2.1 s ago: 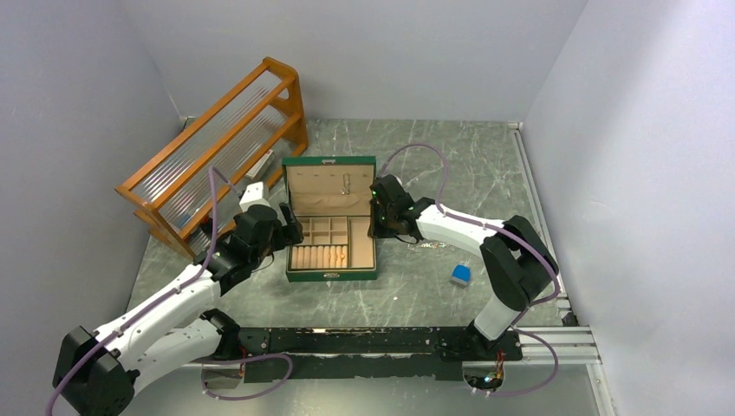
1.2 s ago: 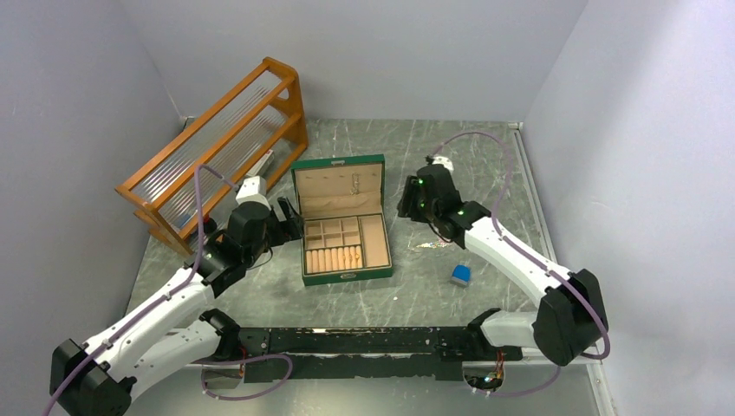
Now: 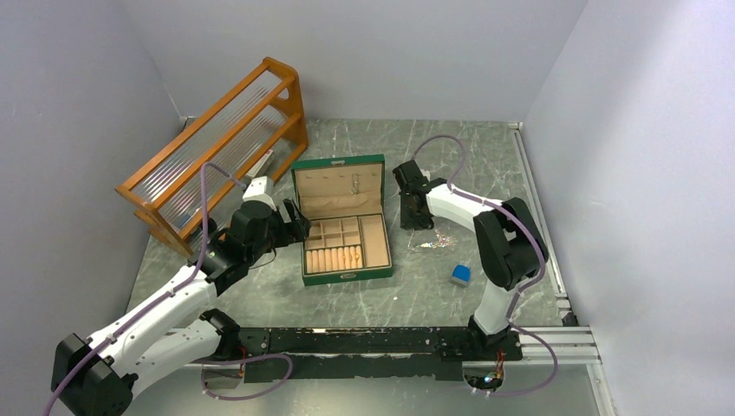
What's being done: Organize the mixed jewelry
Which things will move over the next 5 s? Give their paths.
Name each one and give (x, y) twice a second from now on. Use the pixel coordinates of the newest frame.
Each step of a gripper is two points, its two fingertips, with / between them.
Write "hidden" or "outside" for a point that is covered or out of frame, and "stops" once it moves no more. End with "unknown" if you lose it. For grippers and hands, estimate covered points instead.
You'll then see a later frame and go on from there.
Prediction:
silver chain necklace: (433, 242) (433, 242) (434, 242) (433, 241) (429, 232) (416, 212) (397, 196) (372, 188) (373, 179) (366, 174) (360, 178)
robot's left gripper: (282, 226)/(309, 221) (282, 226)/(309, 222) (302, 225)/(325, 226) (327, 220)/(346, 222) (343, 211)/(361, 214) (350, 202)/(367, 205) (341, 186)/(361, 188) (357, 169)/(367, 174) (361, 170)/(367, 174) (366, 172)/(367, 173) (359, 168)/(359, 168)
robot's right gripper: (407, 227)/(415, 228) (410, 228)/(411, 228) (413, 229)/(413, 229) (412, 215)/(412, 215) (413, 203)/(413, 203) (414, 187)/(414, 187) (409, 169)/(409, 169) (376, 161)/(376, 161) (368, 150)/(368, 150) stops

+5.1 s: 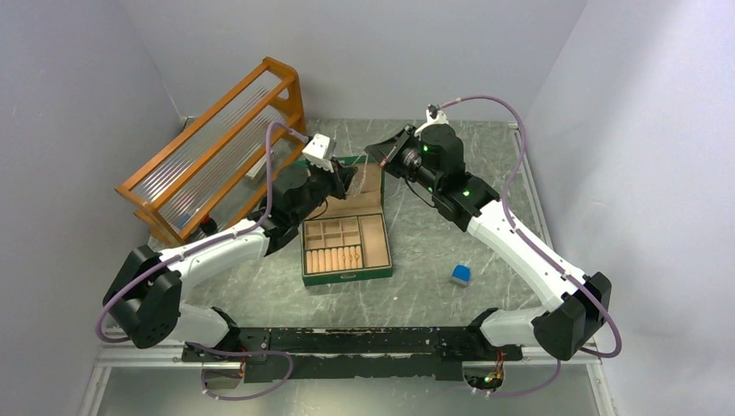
silver chain necklace: (359, 178) (345, 183) (332, 188) (327, 192) (326, 193) (326, 193) (326, 194) (325, 195) (327, 195) (329, 195) (332, 193)
robot's left gripper: (356, 167)/(356, 167) (329, 172)/(329, 172) (317, 174)/(317, 174) (315, 175)/(315, 175) (316, 178)/(316, 178) (314, 180)/(314, 180) (313, 181)/(313, 181) (309, 185)/(309, 185) (308, 190)/(309, 190) (303, 186)/(317, 184) (297, 197)/(319, 193)
robot's right gripper: (367, 149)/(367, 149) (351, 161)/(351, 161) (342, 169)/(342, 169) (342, 170)/(342, 170) (340, 168)/(340, 168) (339, 167)/(339, 167) (338, 168)/(339, 169) (336, 169)/(339, 171) (339, 159)/(346, 163) (349, 181)/(356, 185) (345, 194)/(354, 202)

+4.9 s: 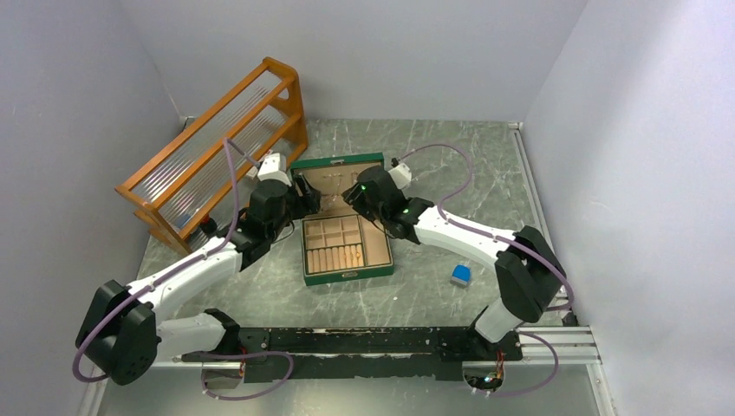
robot's left gripper: (297, 196)/(319, 192) (301, 205)/(322, 200) (301, 205)/(323, 201) (302, 206)/(324, 202) (305, 209)/(328, 205) (312, 207)/(328, 204) (311, 209)/(325, 206) (320, 205)/(322, 204) (324, 193)/(324, 193) (328, 188)/(328, 188) (323, 193)/(328, 192)
robot's right gripper: (345, 193)/(354, 201) (343, 195)/(351, 204) (342, 190)/(347, 198) (343, 197)/(343, 197) (344, 201)/(344, 201) (345, 207)/(345, 207) stops

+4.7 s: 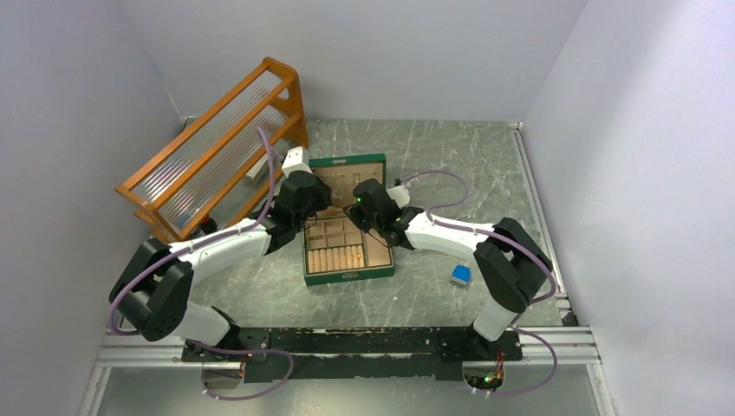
robot's left gripper: (327, 188)/(329, 188) (321, 195)/(328, 193) (315, 189)/(324, 187) (318, 186)/(328, 184) (318, 186)/(329, 183) (305, 184)/(324, 181) (282, 167)/(311, 164) (291, 167)/(316, 163) (286, 167)/(311, 164) stops
robot's right gripper: (346, 210)/(346, 210) (346, 210)/(346, 210) (346, 208)/(346, 208) (346, 201)/(348, 203) (350, 193)/(353, 196) (375, 181)/(388, 188) (379, 160)/(400, 165) (377, 166)/(396, 170) (378, 195)/(390, 196) (383, 156)/(401, 161) (382, 171)/(392, 173)

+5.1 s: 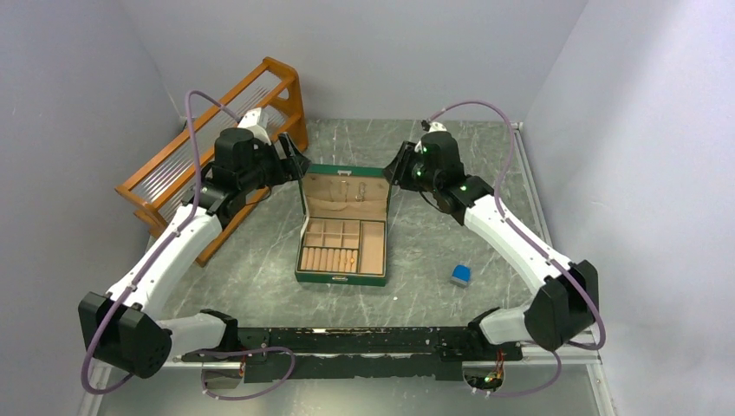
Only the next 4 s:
green jewelry box: (343, 224) (342, 239) (342, 245) (342, 247) (341, 247) (346, 237) (350, 229) stops
robot's left gripper: (284, 167)/(309, 162) (280, 191)/(305, 187) (276, 213)/(300, 208) (283, 239)/(300, 237) (297, 252)/(306, 253) (300, 253)/(307, 253) (305, 229)/(317, 229) (260, 198)/(292, 198) (190, 185)/(231, 180)
robot's right gripper: (383, 173)/(392, 176) (384, 205)/(391, 206) (388, 257)/(397, 256) (380, 264)/(394, 263) (376, 265)/(386, 264) (378, 262)/(387, 262) (386, 234)/(399, 234) (421, 196)/(455, 201) (475, 177)/(514, 191)

